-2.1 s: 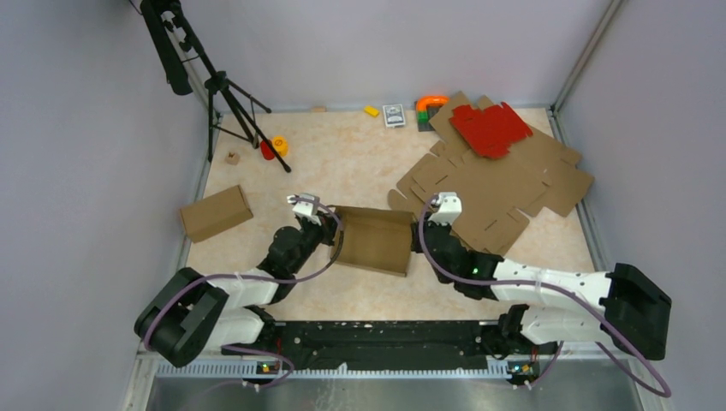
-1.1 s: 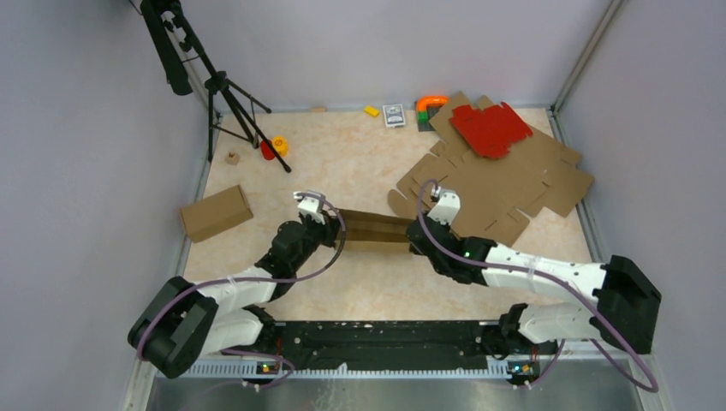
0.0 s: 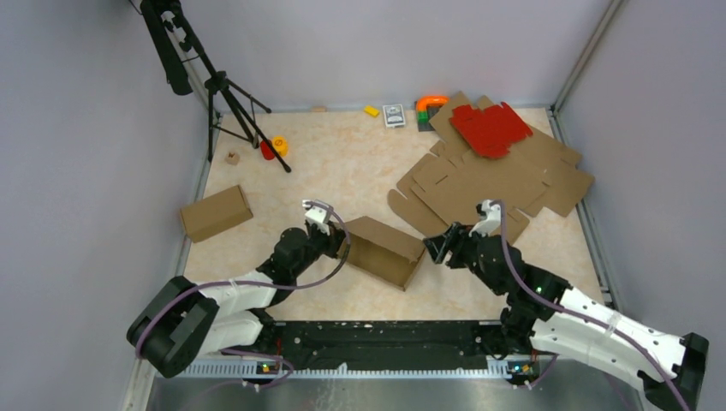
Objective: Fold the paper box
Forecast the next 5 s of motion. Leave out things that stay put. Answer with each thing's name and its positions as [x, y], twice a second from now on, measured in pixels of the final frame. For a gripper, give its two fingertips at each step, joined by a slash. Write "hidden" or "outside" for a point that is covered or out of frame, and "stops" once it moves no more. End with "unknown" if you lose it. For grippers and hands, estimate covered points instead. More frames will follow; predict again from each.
brown cardboard box: [382, 252] [381, 258] [379, 260] [376, 263] [375, 266] [375, 267] [376, 267] [381, 268] stops
robot's left gripper: [348, 229]/[348, 229] [348, 234]/[349, 234] [344, 251]/[349, 253] [339, 269]/[339, 269] [346, 266]/[346, 266] [336, 271]/[336, 271] [328, 277]/[343, 268] [333, 269]/[340, 264] [344, 266]/[352, 261] stops
robot's right gripper: [425, 238]/[442, 238] [401, 242]/[412, 242] [396, 251]/[402, 250] [382, 241]/[390, 238] [377, 253]/[386, 249] [377, 254]/[386, 249] [374, 256]/[389, 246] [378, 258]/[393, 248] [380, 265]/[385, 260] [380, 283]/[380, 283] [392, 265]/[396, 262]

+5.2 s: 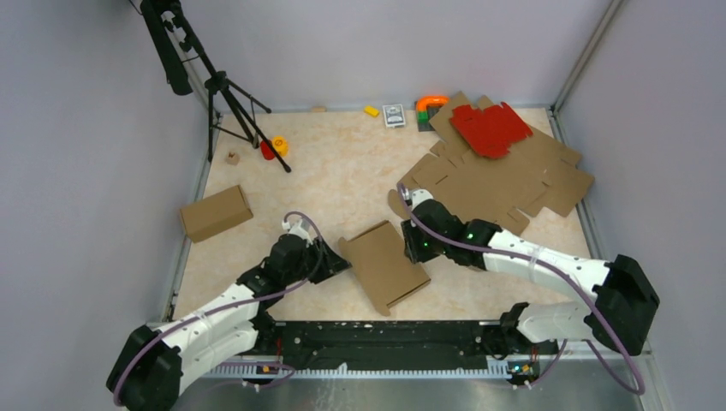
robot's left gripper: [342, 268]/[350, 263] [340, 269]/[351, 264] [342, 268]/[350, 264] [345, 274]/[351, 271] [346, 275]/[349, 272] [348, 274]/[348, 274] [355, 271]/[355, 271] [356, 271]/[356, 271] [346, 270]/[346, 270] [350, 273]/[350, 273] [361, 265]/[361, 265]
robot's right gripper: [406, 253]/[413, 250] [404, 259]/[424, 251] [399, 266]/[417, 260] [398, 263]/[407, 262] [400, 261]/[406, 260] [403, 260]/[407, 260] [408, 260]/[415, 261] stops

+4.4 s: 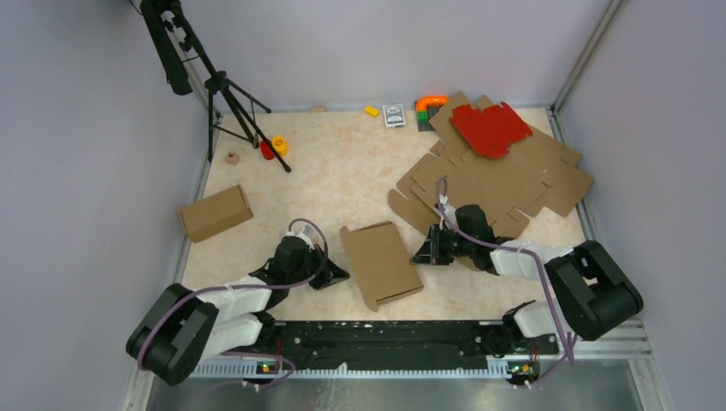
brown cardboard box: [381, 266] [383, 263] [392, 254] [400, 250] [402, 254] [404, 258] [404, 260] [401, 265] [399, 267] stops
robot's left gripper: [348, 274]/[348, 274] [360, 267]/[360, 267] [374, 252]/[374, 252] [389, 248]/[389, 248] [394, 253]/[394, 253] [392, 257]/[395, 256] [389, 257]/[396, 252] [388, 257]/[393, 253] stops
robot's right gripper: [413, 260]/[414, 260] [413, 260]/[414, 260] [417, 261]/[422, 261] [406, 254]/[413, 252] [405, 258]/[413, 255] [406, 261]/[415, 257] [402, 261]/[411, 258] [400, 263]/[408, 260] [402, 261]/[411, 257] [402, 265]/[411, 262] [401, 269]/[413, 264]

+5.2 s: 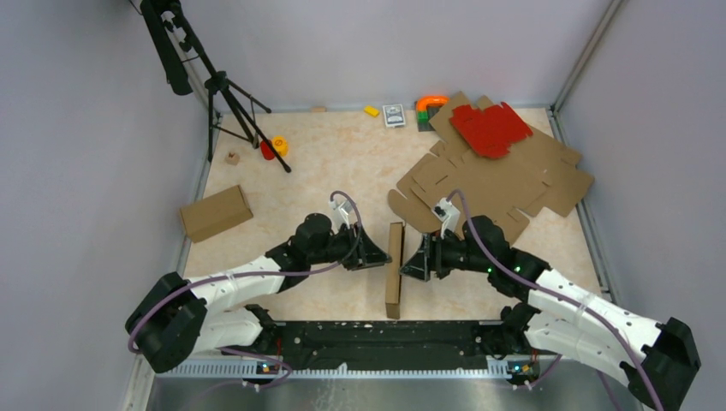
robot's left gripper: [385, 261]/[391, 259] [392, 268]/[397, 266] [395, 267]/[399, 266] [397, 265]/[401, 263] [398, 262]/[402, 259] [354, 238]/[363, 233] [336, 228]/[352, 232] [348, 218]/[362, 227] [355, 227]/[361, 231] [360, 232]/[360, 232] [361, 232]/[361, 232]

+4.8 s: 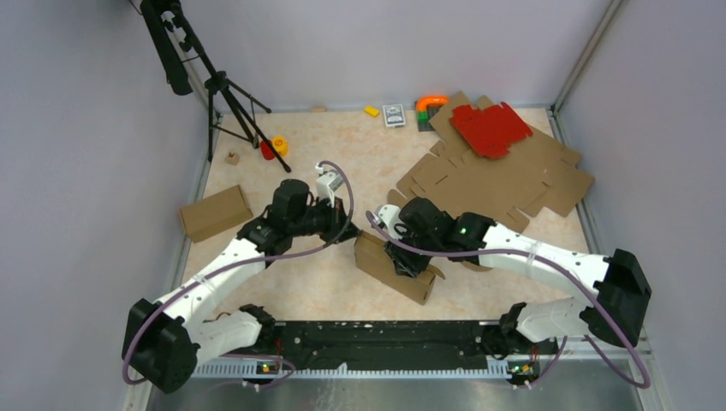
robot's right gripper: [397, 270]/[402, 262] [397, 270]/[402, 262] [397, 270]/[402, 261] [395, 266]/[402, 255] [392, 265]/[401, 249] [392, 263]/[397, 255] [392, 273]/[402, 253] [393, 266]/[397, 257] [394, 265]/[395, 263] [377, 276]/[391, 255] [382, 271]/[390, 260]

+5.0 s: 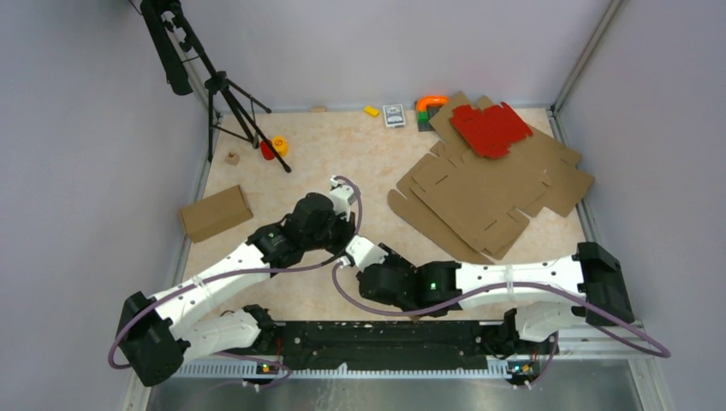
robot's left gripper: [362, 244]/[362, 244] [361, 244]/[363, 245] [347, 241]/[365, 245] [358, 234]/[367, 235] [353, 244]/[364, 245] [361, 232]/[364, 232] [363, 241]/[365, 241] [367, 232]/[368, 232] [365, 243]/[368, 243] [360, 239]/[364, 240] [360, 227]/[366, 229]
robot's right gripper: [381, 272]/[390, 260] [386, 267]/[390, 262] [389, 268]/[393, 262] [389, 269]/[394, 262] [390, 270]/[395, 262] [390, 270]/[395, 263] [390, 270]/[395, 263] [389, 270]/[395, 263] [389, 271]/[395, 264] [386, 283]/[400, 261] [393, 285]/[407, 264]

